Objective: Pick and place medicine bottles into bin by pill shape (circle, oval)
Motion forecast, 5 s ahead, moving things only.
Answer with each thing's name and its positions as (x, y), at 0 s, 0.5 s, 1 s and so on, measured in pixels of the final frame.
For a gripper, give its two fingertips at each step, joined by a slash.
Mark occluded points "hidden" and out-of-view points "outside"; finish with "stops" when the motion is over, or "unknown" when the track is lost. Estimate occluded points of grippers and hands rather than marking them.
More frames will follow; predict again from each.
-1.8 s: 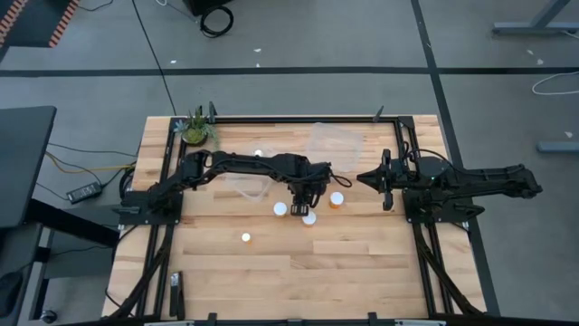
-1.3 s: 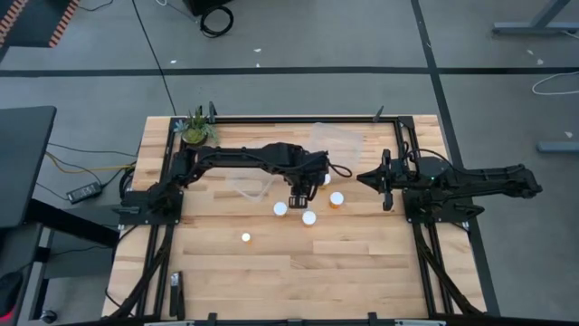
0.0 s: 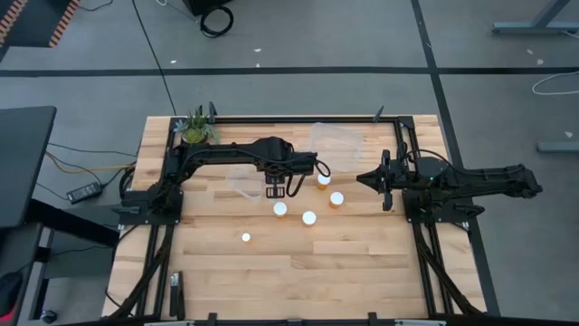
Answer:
robot's left gripper: (275, 166)/(275, 173) (267, 163)/(268, 170) (256, 165)/(257, 171) (251, 168)/(254, 174) (245, 176)/(248, 182) (244, 176)/(248, 182) (245, 176)/(247, 182) (245, 176)/(248, 181) (245, 175)/(248, 182) (247, 172)/(251, 181) (255, 173)/(257, 182)

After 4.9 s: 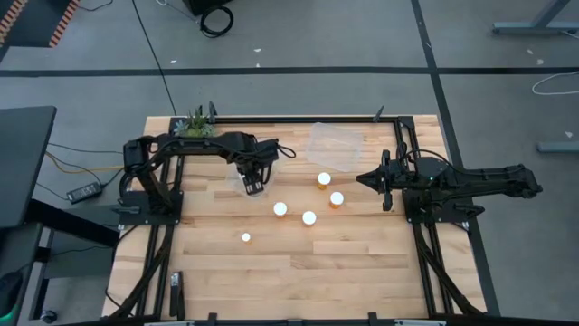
robot's left gripper: (252, 172)/(254, 180) (265, 174)/(266, 183) (265, 204)/(266, 212) (258, 219)/(259, 229) (250, 222)/(251, 233) (249, 227)/(251, 242) (251, 228)/(252, 242) (262, 234)/(261, 245) (263, 233)/(263, 241) (253, 230)/(253, 242) (250, 232)/(250, 244)

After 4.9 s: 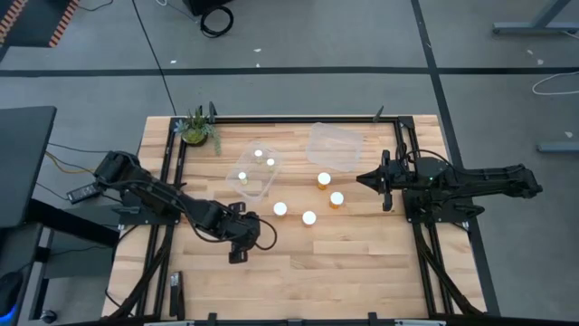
robot's left gripper: (250, 231)/(250, 243) (250, 231)/(250, 244) (248, 230)/(248, 243) (248, 233)/(248, 242) (250, 228)/(250, 236) (260, 210)/(260, 218) (264, 185)/(264, 192) (262, 172)/(264, 179) stops

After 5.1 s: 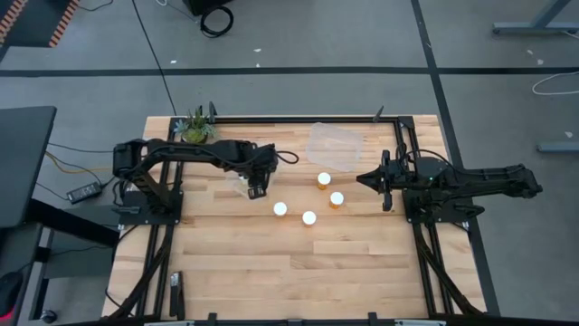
robot's left gripper: (262, 172)/(263, 179) (262, 174)/(262, 181) (260, 175)/(261, 183) (260, 176)/(261, 183) (260, 175)/(261, 184) (259, 168)/(260, 181) (268, 170)/(270, 183) (273, 190)/(273, 206) (273, 195)/(272, 214) (272, 199)/(272, 219) (278, 199)/(276, 219)

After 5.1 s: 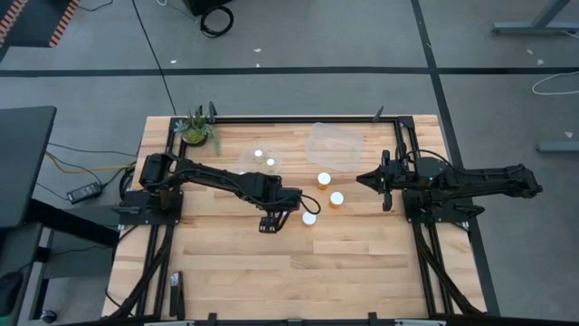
robot's left gripper: (278, 199)/(276, 218) (285, 185)/(283, 201) (288, 185)/(286, 195) (263, 197)/(262, 202) (248, 199)/(248, 199) (237, 196)/(237, 197) (232, 199)/(232, 199) stops
robot's right gripper: (356, 180)/(356, 178) (356, 180)/(356, 178) (356, 180)/(356, 178) (356, 180)/(356, 178) (356, 180)/(356, 178) (356, 180)/(356, 178) (356, 180)/(356, 178) (355, 179)/(356, 177) (355, 177)/(355, 175) (347, 171)/(348, 169) (332, 168)/(334, 165)

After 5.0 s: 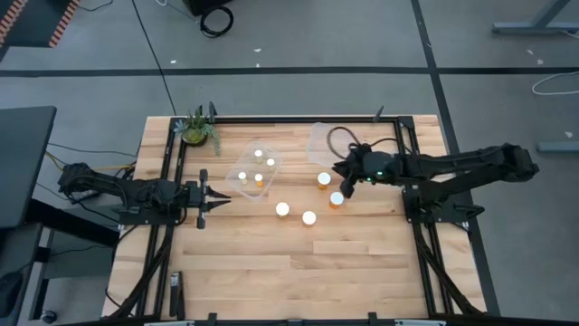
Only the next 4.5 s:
robot's right gripper: (332, 168)/(334, 165) (325, 172)/(330, 165) (320, 182)/(327, 172) (318, 182)/(325, 171) (318, 182)/(325, 171) (320, 184)/(327, 172) (321, 184)/(328, 172) (322, 184)/(327, 174) (323, 180)/(329, 169) (324, 166)/(331, 154)

